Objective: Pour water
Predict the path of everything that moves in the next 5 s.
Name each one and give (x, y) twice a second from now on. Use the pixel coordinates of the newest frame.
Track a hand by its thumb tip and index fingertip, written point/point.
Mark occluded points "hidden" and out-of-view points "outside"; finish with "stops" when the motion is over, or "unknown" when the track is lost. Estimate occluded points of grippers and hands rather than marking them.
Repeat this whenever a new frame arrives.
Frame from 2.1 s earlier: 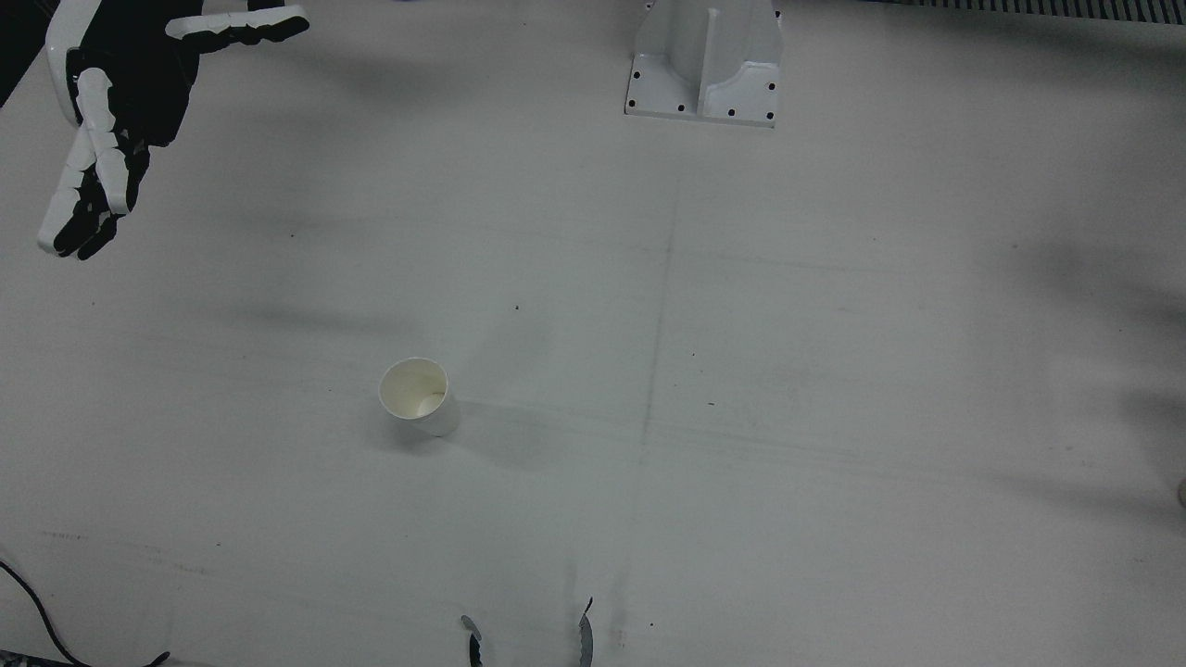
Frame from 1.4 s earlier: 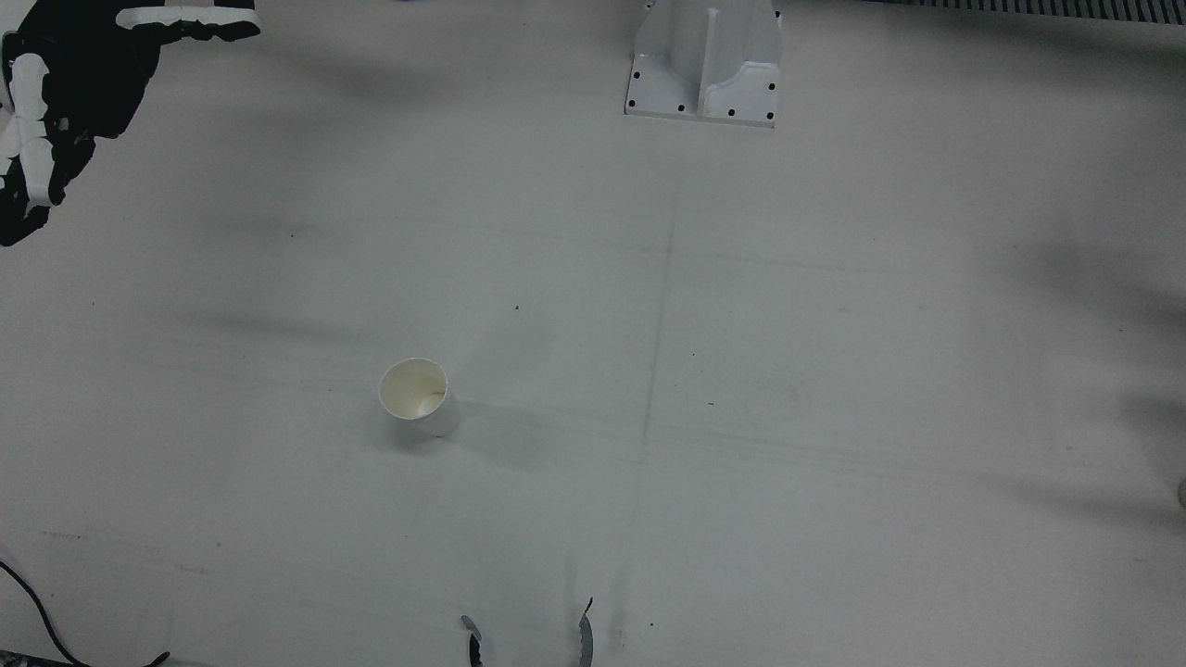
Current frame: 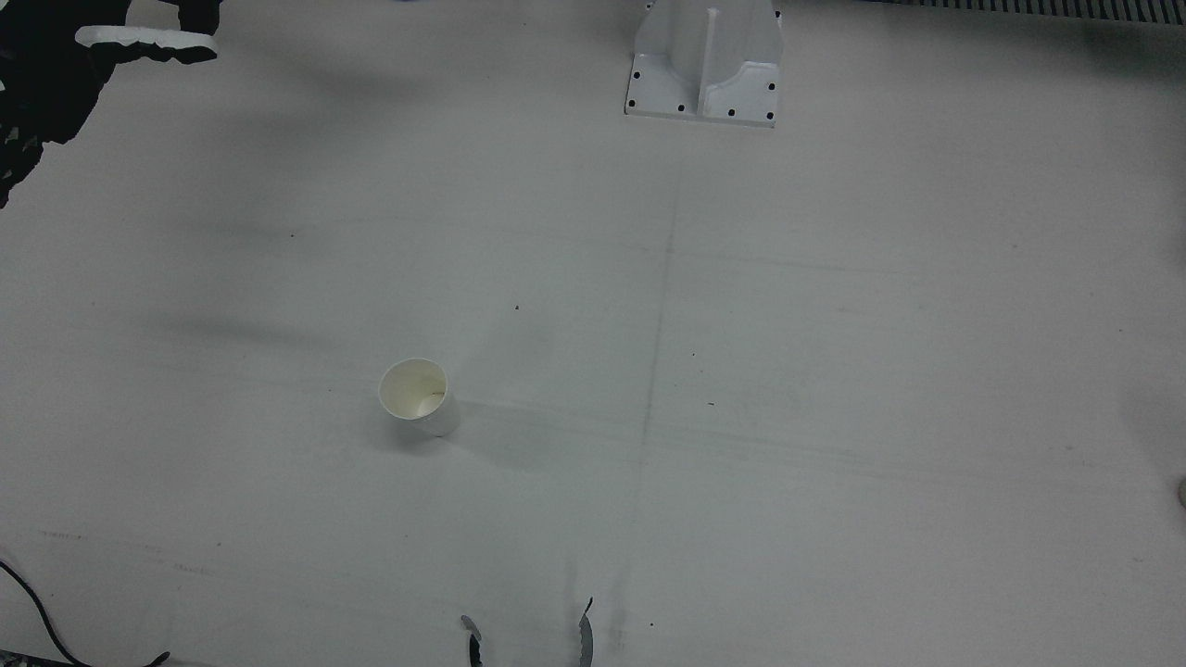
left robot hand: (215, 52)/(0, 209) (231, 65)/(16, 231) (247, 79)/(32, 252) (255, 83)/(48, 256) (262, 86)/(63, 259) (266, 87)/(71, 260) (269, 86)/(75, 261) (275, 96)/(88, 270) (288, 128)/(119, 297) (342, 203)/(198, 358) (397, 278)/(279, 420)

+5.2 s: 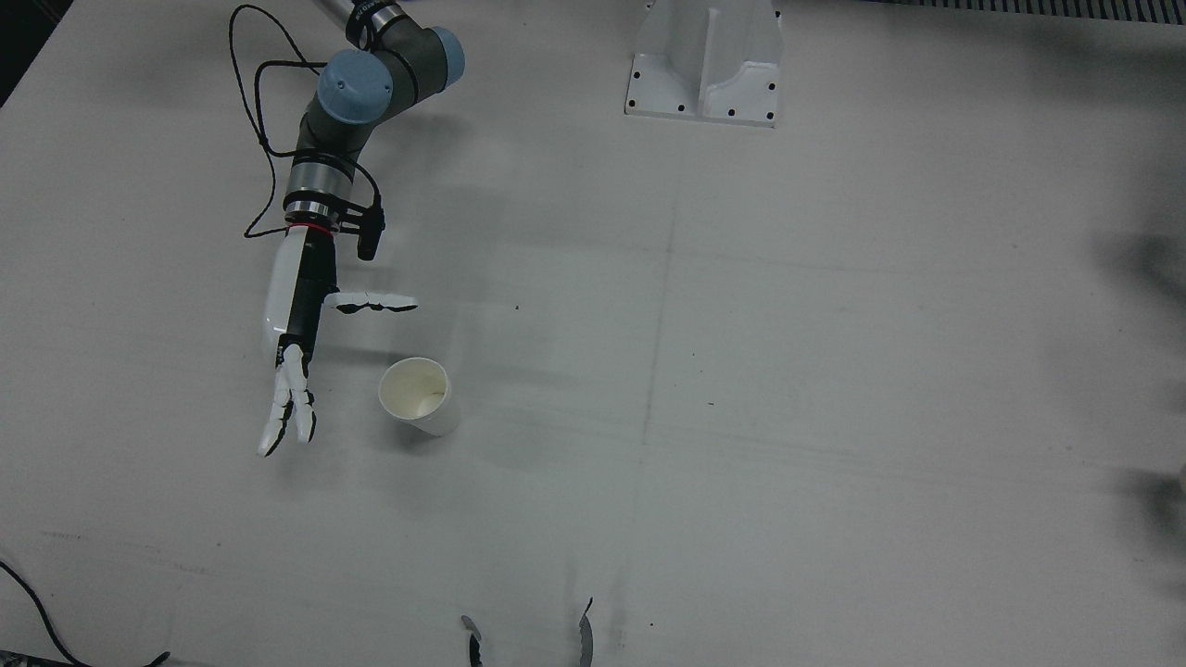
white paper cup: (419, 395) (419, 395) (419, 395) (419, 395) (419, 395) (419, 395) (430, 376) (409, 375) (381, 378) (438, 323) (499, 265)
grey-beige cup: hidden hidden hidden hidden hidden hidden hidden hidden (1082, 467) (965, 420) (842, 371)
left robot hand: (415, 304)/(306, 441) (418, 319)/(315, 451) (422, 335)/(325, 461) (429, 348)/(341, 466) (449, 353)/(382, 457) (470, 359)/(422, 447) (480, 356)/(440, 411) (463, 358)/(420, 408) (440, 361)/(390, 413) (471, 302)/(447, 369) (505, 240)/(507, 322)
right robot hand: outside outside outside outside outside outside outside outside (1040, 426)/(1056, 506) (937, 377)/(935, 454) (829, 325)/(808, 400)

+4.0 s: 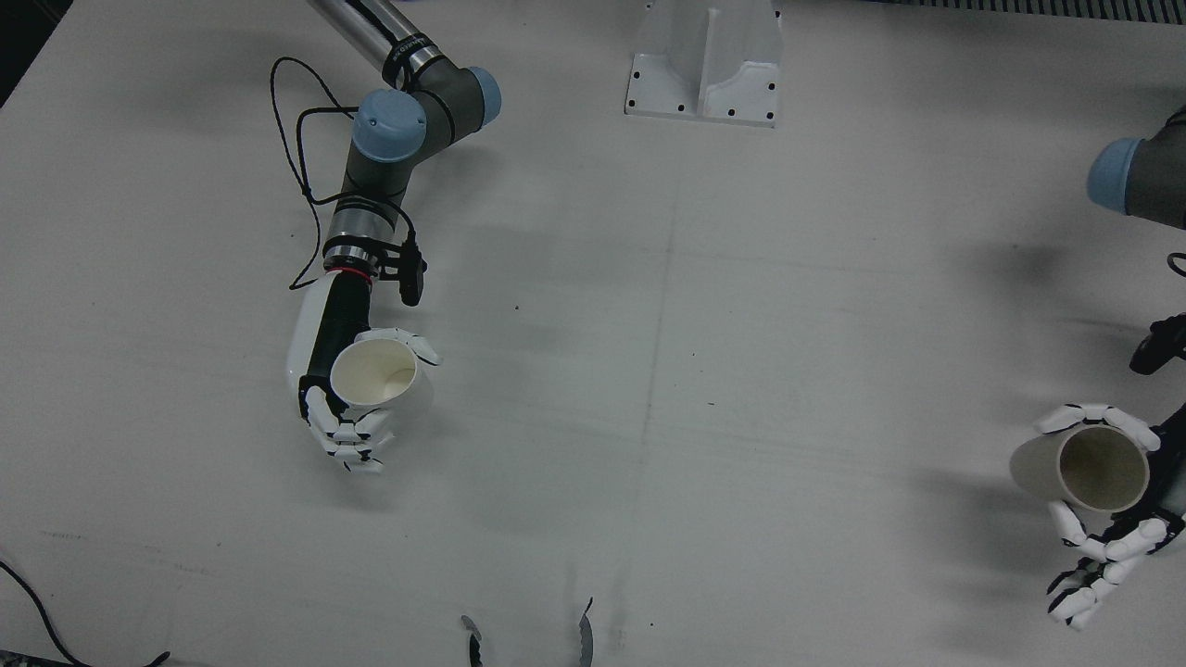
white paper cup: (380, 378) (441, 320) (502, 263) (562, 206) (590, 204) (618, 203) (635, 203) (282, 245) (225, 321) (210, 398) (215, 401)
grey-beige cup: (1082, 467) (959, 418) (836, 369) (715, 321) (717, 320) (719, 319) (728, 322) (996, 450) hidden hidden hidden
left robot hand: (439, 361)/(389, 413) (473, 299)/(449, 367) (506, 237)/(510, 320) (540, 176)/(569, 274) (573, 173)/(610, 270) (607, 170)/(650, 265) (632, 169)/(679, 262) (359, 248)/(295, 303) (296, 323)/(239, 374) (263, 395)/(228, 446) (267, 399)/(233, 446)
right robot hand: (1040, 426)/(1056, 506) (932, 375)/(930, 452) (825, 323)/(803, 398) (719, 272)/(678, 345) (723, 270)/(680, 344) (726, 269)/(682, 343) (736, 271)/(692, 347) (955, 404)/(967, 492) outside outside outside

